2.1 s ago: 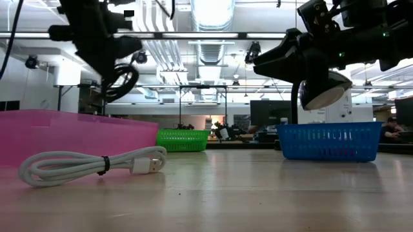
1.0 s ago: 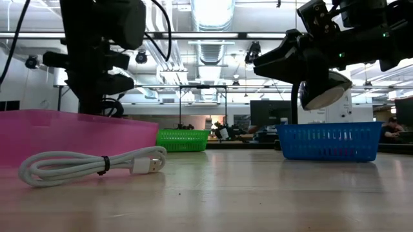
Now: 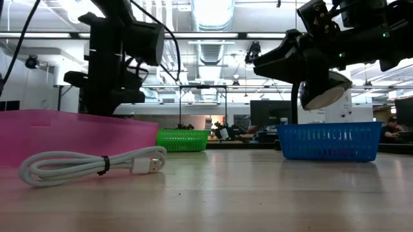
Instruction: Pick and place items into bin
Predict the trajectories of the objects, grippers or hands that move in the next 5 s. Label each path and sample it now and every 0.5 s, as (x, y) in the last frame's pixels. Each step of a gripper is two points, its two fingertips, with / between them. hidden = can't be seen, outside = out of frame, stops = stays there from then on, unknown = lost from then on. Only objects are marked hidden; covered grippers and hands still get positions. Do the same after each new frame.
robot's left gripper: (101, 129)/(101, 129) (99, 129)/(102, 131) (98, 129)/(102, 131) (115, 118)/(118, 120) (165, 106)/(168, 105) (203, 76)/(208, 63) (192, 55)/(199, 28) (171, 54)/(177, 25) (149, 107)/(156, 91) (128, 150)/(134, 145) (113, 163)/(120, 163)

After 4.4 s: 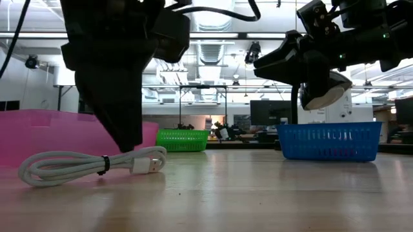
coiled white USB cable: (92, 166) (93, 164) (95, 162) (101, 149) (115, 120) (129, 90) hidden hidden hidden hidden hidden
robot's left gripper: (129, 147)/(134, 142) (112, 163)/(119, 163) (104, 173)/(113, 175) (97, 177)/(98, 177) (150, 125)/(150, 124) (165, 79)/(166, 78) (114, 94)/(115, 94) (67, 117)/(68, 118) (68, 120)/(75, 125) (150, 86)/(152, 86) (188, 45)/(185, 42)

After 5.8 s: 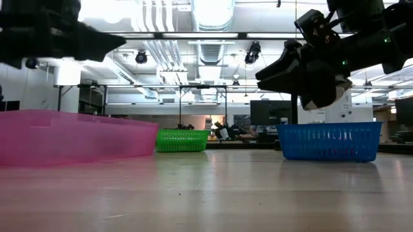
robot's left gripper: (126, 37)/(126, 37) (111, 50)/(111, 50) (102, 58)/(102, 58) (98, 60)/(98, 60) (97, 60)/(97, 60) (97, 60)/(97, 60) (96, 61)/(96, 61) (96, 61)/(96, 61) (97, 65)/(97, 65) (99, 60)/(99, 60) (100, 62)/(100, 62)
robot's right gripper: (256, 86)/(254, 78) (255, 76)/(251, 72) (255, 52)/(252, 56) (307, 55)/(307, 55) (319, 41)/(319, 41) (312, 42)/(312, 42) (330, 41)/(330, 41) (328, 55)/(328, 55) stops

